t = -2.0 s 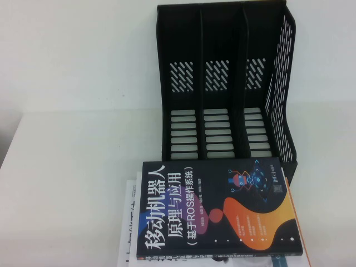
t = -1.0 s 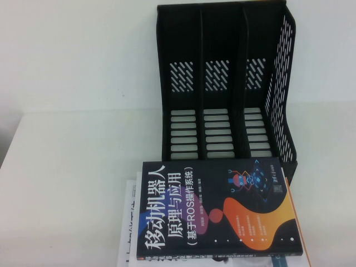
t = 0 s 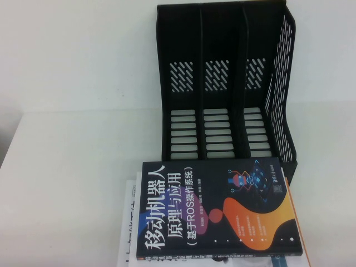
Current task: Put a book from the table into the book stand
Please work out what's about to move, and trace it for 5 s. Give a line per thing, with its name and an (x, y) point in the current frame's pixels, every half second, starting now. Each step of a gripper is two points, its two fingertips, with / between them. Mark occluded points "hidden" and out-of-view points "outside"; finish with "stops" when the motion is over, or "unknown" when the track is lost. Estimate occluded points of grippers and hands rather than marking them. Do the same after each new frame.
dark book with orange cover design: (215, 207) (215, 207) (215, 207) (215, 207) (215, 207) (215, 207) (215, 207) (203, 205) (199, 205) (197, 205) (196, 203)
robot's left gripper: outside outside outside outside outside (59, 240)/(59, 240) (110, 211)/(110, 211) (116, 192)/(116, 192) (111, 199)/(122, 189) (112, 200)/(122, 190) (93, 200)/(101, 188)
robot's right gripper: outside outside outside outside outside (354, 216)/(355, 216) (304, 225)/(304, 225) (278, 221)/(278, 221) (278, 220)/(278, 220) (274, 219)/(275, 219) (273, 209)/(273, 209)

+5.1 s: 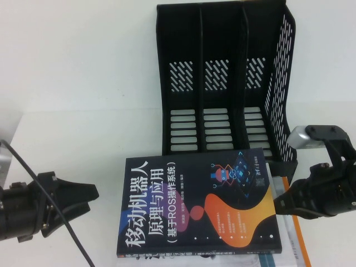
dark book with orange cover design: (196, 202) (192, 205) (177, 206) (177, 206) (168, 206) (160, 205) (153, 205) (153, 205) (140, 186) (118, 155) (158, 103)
robot's left gripper: (93, 202)/(100, 190) (96, 204)/(103, 193) (95, 204)/(103, 191) (98, 205)/(109, 186) (107, 207)/(114, 186) (107, 205)/(114, 185) (107, 204)/(114, 185) (113, 206)/(115, 197) (109, 194)/(111, 189) (86, 133)/(89, 129) (129, 83)/(134, 79)
robot's right gripper: (273, 209)/(273, 209) (269, 215)/(269, 215) (252, 219)/(253, 219) (253, 214)/(254, 213) (248, 214)/(249, 214) (235, 211)/(235, 211) (227, 207)/(228, 207) (227, 207)/(227, 207) (239, 204)/(239, 204) (267, 194)/(268, 194) (299, 188)/(299, 188)

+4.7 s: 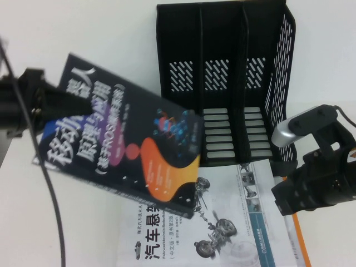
dark book with orange cover design: (125, 137) (179, 81) (185, 81) (191, 82) (198, 84) (205, 87) (212, 90) stops
robot's left gripper: (93, 113)/(96, 108) (147, 49)/(151, 45) (170, 29)/(175, 25) (161, 48)/(167, 45) (177, 45)/(184, 42) (192, 44)/(198, 42) (199, 55)/(211, 53) (194, 23)/(198, 22) outside (154, 57)/(155, 58) (99, 62)/(99, 62)
robot's right gripper: (274, 195)/(274, 195) (336, 181)/(336, 181) outside outside outside outside outside outside outside outside outside

